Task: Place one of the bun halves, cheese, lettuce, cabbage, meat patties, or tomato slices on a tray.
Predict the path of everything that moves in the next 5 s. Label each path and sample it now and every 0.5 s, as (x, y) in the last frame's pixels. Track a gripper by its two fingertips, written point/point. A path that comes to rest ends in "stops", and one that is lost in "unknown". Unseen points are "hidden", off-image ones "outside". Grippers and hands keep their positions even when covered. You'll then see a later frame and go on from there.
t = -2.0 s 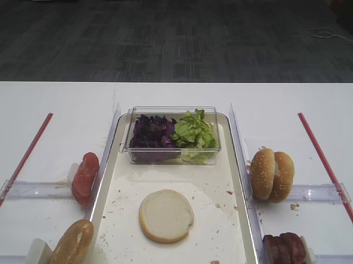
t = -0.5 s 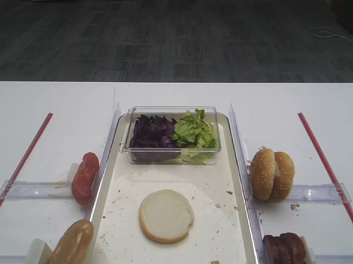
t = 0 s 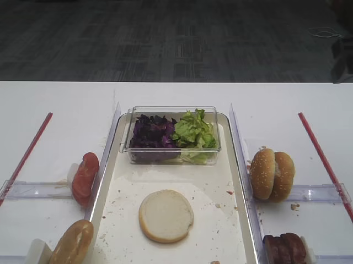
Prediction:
black robot gripper: (334, 83)/(352, 83) (304, 104)/(349, 103) (296, 114)/(338, 113) (276, 116)/(315, 113) (223, 120)/(258, 111) (188, 126)/(223, 113) (177, 132)/(210, 119) (176, 135)/(206, 123) (177, 139)/(206, 127) (180, 141)/(205, 131) (189, 139)/(197, 134)

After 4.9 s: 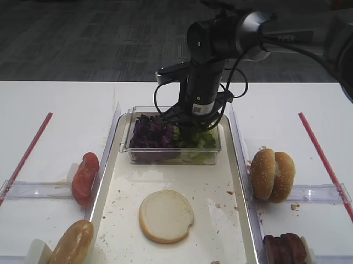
green lettuce leaf: (192, 130) (192, 130) (192, 126) (192, 113) (190, 100) (187, 92) (181, 114) (172, 148) (170, 176) (171, 189) (166, 200)
black robot gripper: (188, 139)/(198, 134) (191, 138)/(195, 136) (191, 132)/(195, 130) (191, 118)/(194, 117) (190, 106)/(193, 104) (186, 98)/(190, 97) (181, 121)/(185, 119) (172, 157)/(175, 154) (169, 186)/(173, 183) (170, 198)/(174, 196) (166, 208)/(169, 205)

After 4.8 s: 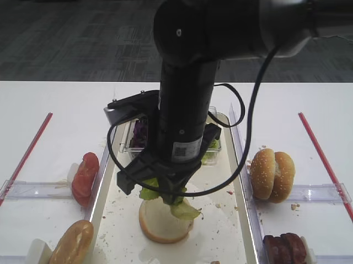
green lettuce leaf: (168, 196) (162, 209) (165, 210) (167, 211) (166, 210) (165, 210) (163, 209) stops
black robot gripper: (168, 205)/(172, 202) (161, 216)/(165, 213) (166, 217)/(170, 213) (168, 217)/(172, 213) (168, 218)/(176, 211) (164, 222)/(183, 204) (159, 226)/(193, 197) (155, 213)/(195, 178) (142, 180)/(182, 146) (144, 167)/(183, 133) (197, 143)/(238, 119)

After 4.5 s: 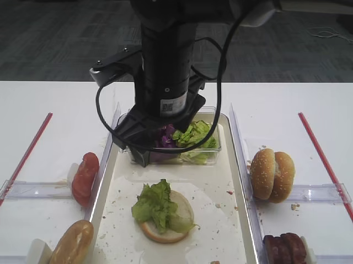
black robot gripper: (144, 167)/(183, 133) (199, 142)/(241, 118) (254, 118)/(298, 104) (298, 97)/(345, 91) (302, 85)/(349, 80) (317, 72)/(352, 69) (334, 91)/(352, 89) outside outside outside outside

